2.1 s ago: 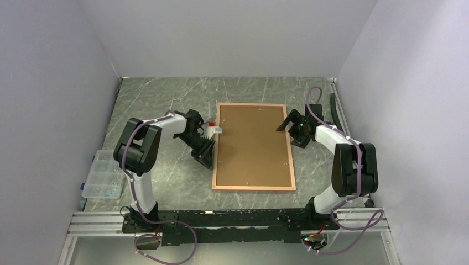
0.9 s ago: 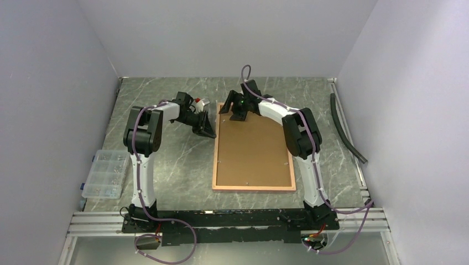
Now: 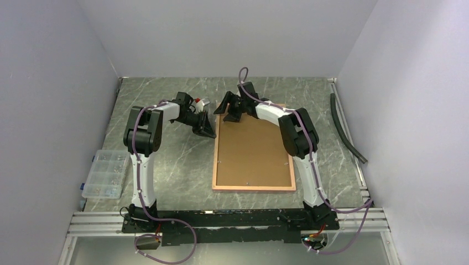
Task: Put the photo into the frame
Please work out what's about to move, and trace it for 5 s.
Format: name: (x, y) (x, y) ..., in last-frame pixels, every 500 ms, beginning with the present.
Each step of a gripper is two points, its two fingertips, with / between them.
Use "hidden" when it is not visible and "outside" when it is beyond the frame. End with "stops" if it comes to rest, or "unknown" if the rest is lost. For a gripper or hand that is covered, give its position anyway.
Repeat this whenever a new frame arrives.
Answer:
robot's left gripper: (215, 137)/(216, 136) (215, 137)/(216, 136) (215, 137)/(216, 136) (215, 137)/(216, 137) (215, 137)/(216, 137) (215, 137)/(216, 136) (215, 137)/(216, 137) (215, 137)/(216, 137) (215, 137)/(216, 136) (208, 141)/(209, 141) (213, 158)/(215, 158)
robot's right gripper: (215, 113)/(224, 119) (218, 116)/(227, 122) (217, 116)/(226, 122) (211, 122)/(221, 127) (221, 110)/(229, 116) (216, 118)/(225, 123) (213, 119)/(222, 125) (213, 119)/(221, 125) (212, 118)/(221, 125) (265, 95)/(277, 107) (276, 113)/(289, 125)

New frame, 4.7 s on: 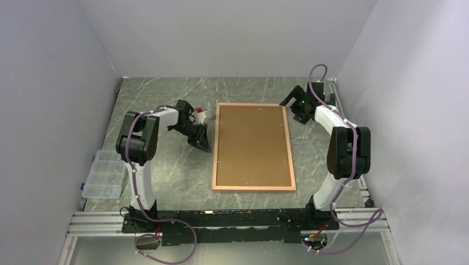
robot's left gripper: (209, 151)/(211, 151) (217, 163)/(218, 163) (226, 173)/(228, 174) (191, 113)/(196, 114) (195, 132)/(199, 131) (195, 142)/(196, 142) (196, 156)/(198, 156) (196, 138)/(198, 137) (199, 142)/(200, 141) stops
robot's right gripper: (280, 104)/(293, 117) (265, 105)/(278, 115) (234, 101)/(248, 108) (262, 120)/(278, 130) (273, 158)/(289, 170) (277, 156)/(292, 169) (282, 132)/(298, 145) (245, 123)/(260, 131) (208, 127)/(221, 132) (203, 131)/(213, 136) (199, 131)/(209, 136)

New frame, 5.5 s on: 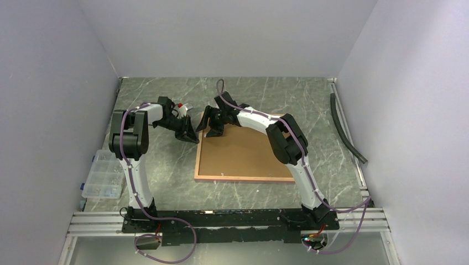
pink wooden picture frame with photo: (248, 146) (248, 146) (248, 146) (248, 146) (248, 146) (247, 145) (246, 145) (245, 145) (239, 142) (234, 144) (234, 144)
robot's left gripper: (199, 142)/(199, 142) (199, 142)/(199, 142) (199, 142)/(199, 142) (198, 142)/(198, 141) (183, 135)/(189, 132) (172, 132)/(182, 131) (167, 131)/(179, 135) (166, 136)/(178, 146) (172, 148)/(176, 170) (178, 148)/(177, 166) (186, 150)/(184, 158)
robot's right gripper: (197, 131)/(206, 136) (195, 131)/(204, 136) (195, 131)/(204, 136) (192, 129)/(206, 135) (221, 151)/(235, 144) (230, 176)/(239, 166) (233, 181)/(240, 172) (233, 179)/(236, 174) (214, 170)/(217, 166) (205, 168)/(207, 165) (202, 164)/(205, 162)

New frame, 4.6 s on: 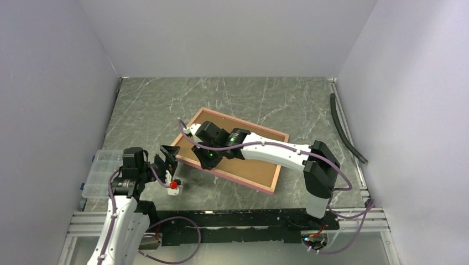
pink wooden picture frame with photo: (234, 145) (234, 144) (234, 144) (234, 141) (231, 141) (230, 140) (231, 127) (236, 123) (240, 130) (237, 137) (235, 136)
robot's left gripper: (180, 148)/(178, 165) (187, 152)/(186, 156) (190, 149)/(189, 153) (189, 144)/(188, 148) (188, 143)/(188, 147) (187, 130)/(187, 149) (166, 99)/(180, 120) (158, 97)/(175, 113) (153, 109)/(170, 118) (154, 122)/(171, 128) (155, 126)/(171, 130)
robot's right gripper: (203, 166)/(206, 164) (204, 162)/(206, 160) (200, 157)/(214, 144) (224, 176)/(232, 154) (229, 162)/(234, 150) (229, 157)/(231, 152) (220, 121)/(224, 117) (247, 91)/(251, 90) (269, 116)/(272, 117) (268, 129)/(270, 131) (266, 128)/(267, 130)

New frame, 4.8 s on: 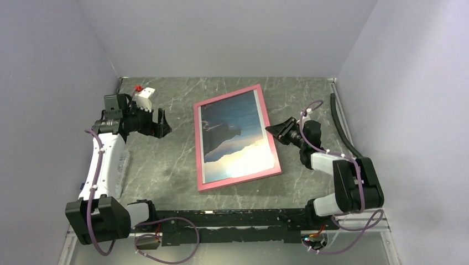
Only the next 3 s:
robot's left gripper: (154, 124)/(171, 129) (155, 128)/(171, 132) (151, 128)/(168, 131) (151, 130)/(168, 131) (150, 136)/(166, 135) (150, 131)/(167, 131) (150, 130)/(168, 130)
robot's right gripper: (267, 128)/(269, 130) (265, 129)/(267, 132) (263, 132)/(272, 141) (276, 118)/(292, 126) (302, 125)/(322, 132) (301, 132)/(322, 137) (301, 126)/(321, 130)

